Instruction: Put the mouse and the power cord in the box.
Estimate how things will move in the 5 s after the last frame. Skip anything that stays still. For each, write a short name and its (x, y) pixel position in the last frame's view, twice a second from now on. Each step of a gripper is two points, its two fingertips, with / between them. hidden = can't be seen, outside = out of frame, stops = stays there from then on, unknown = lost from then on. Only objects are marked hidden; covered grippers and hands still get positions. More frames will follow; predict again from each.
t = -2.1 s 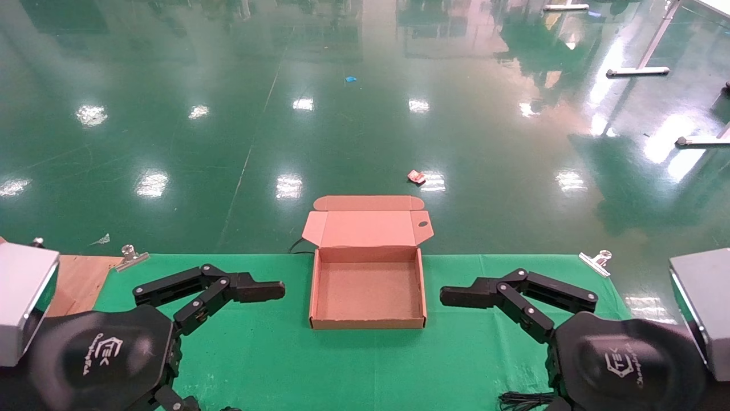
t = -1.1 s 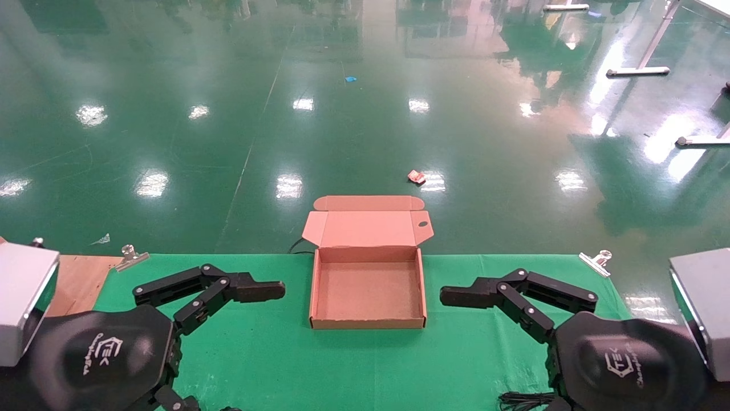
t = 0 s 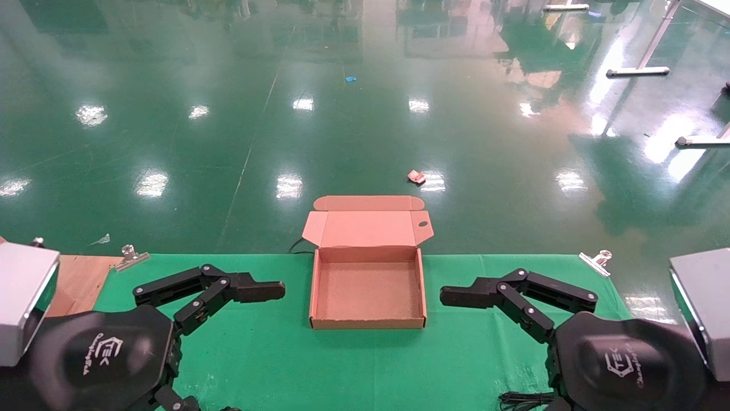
black bundled power cord: (228, 410) (228, 410) (228, 410) (228, 410) (228, 410) (228, 410) hidden hidden hidden hidden (242, 402)
robot's left gripper: (285, 407)/(285, 310) outside/(300, 355) outside/(246, 378) outside/(233, 387) outside/(237, 385) outside/(236, 387) outside/(235, 392) outside/(234, 394) outside/(231, 402) outside outside/(227, 402)
robot's right gripper: outside/(450, 336) outside/(476, 378) outside/(522, 381) outside/(536, 372) (561, 396)/(537, 350) outside/(543, 369) outside/(544, 377) outside/(541, 384) outside/(543, 392) outside/(547, 406) (543, 400)/(541, 396)

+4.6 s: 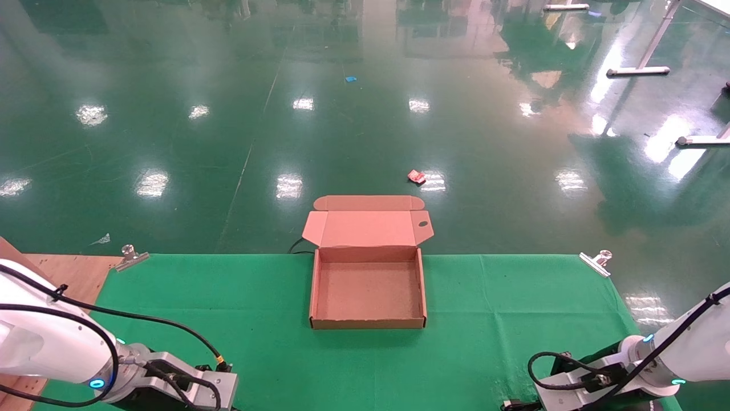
black wired mouse: (595, 404) (579, 394) (479, 349) (437, 266) (422, 221) (420, 237) (421, 242) (423, 254) (423, 265) (412, 255) (395, 252)
black bundled power cord: hidden (242, 402) (281, 311) (339, 243) (341, 220) (356, 202) (365, 216) (378, 236) (387, 262) (379, 276) (375, 276)
robot's left gripper: outside (225, 403)/(230, 392) (265, 316)/(269, 305) (308, 248)/(312, 237) (314, 220)/(316, 211) (329, 206)/(331, 197) (334, 230)/(335, 221) (353, 243)/(352, 234) (371, 261)/(369, 251) (375, 253)/(370, 234) (352, 248)/(338, 216)
robot's right gripper: outside/(548, 408) (538, 392)/(536, 389) (498, 334)/(496, 331) (446, 251)/(444, 248) (436, 211)/(436, 208) (433, 213)/(432, 210) (429, 224)/(429, 221) (432, 238)/(432, 235) (433, 239)/(432, 236) (418, 238)/(417, 235) (380, 232)/(380, 229)

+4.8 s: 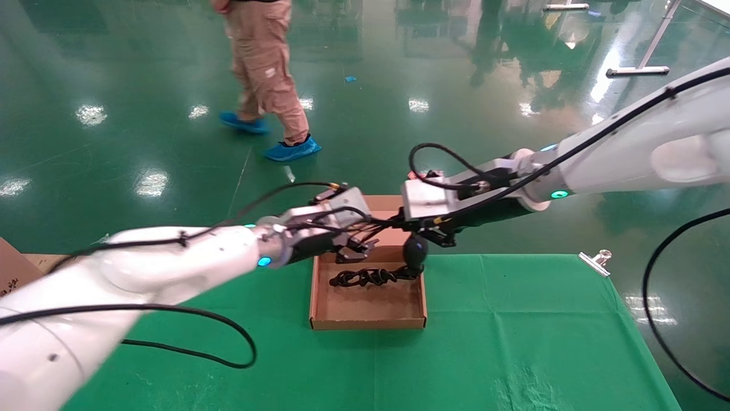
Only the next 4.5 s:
black wired mouse: (401, 244) (385, 263) (368, 282) (359, 294) (361, 297) (363, 300) stops
robot's left gripper: (367, 242)/(356, 215) (309, 256)/(294, 217) (266, 263)/(248, 222) (265, 263)/(246, 222) (266, 264)/(247, 222) (277, 265)/(258, 222) (291, 273)/(272, 224) (293, 296)/(278, 236) (282, 356)/(276, 271) outside/(272, 311)
robot's right gripper: (398, 234)/(397, 231) (351, 243)/(350, 240) (357, 281)/(357, 278) (370, 290)/(370, 287) (370, 293)/(369, 283) (358, 321)/(359, 292) (350, 340)/(360, 293) (368, 349)/(383, 288) (418, 391)/(426, 304) outside/(452, 331)

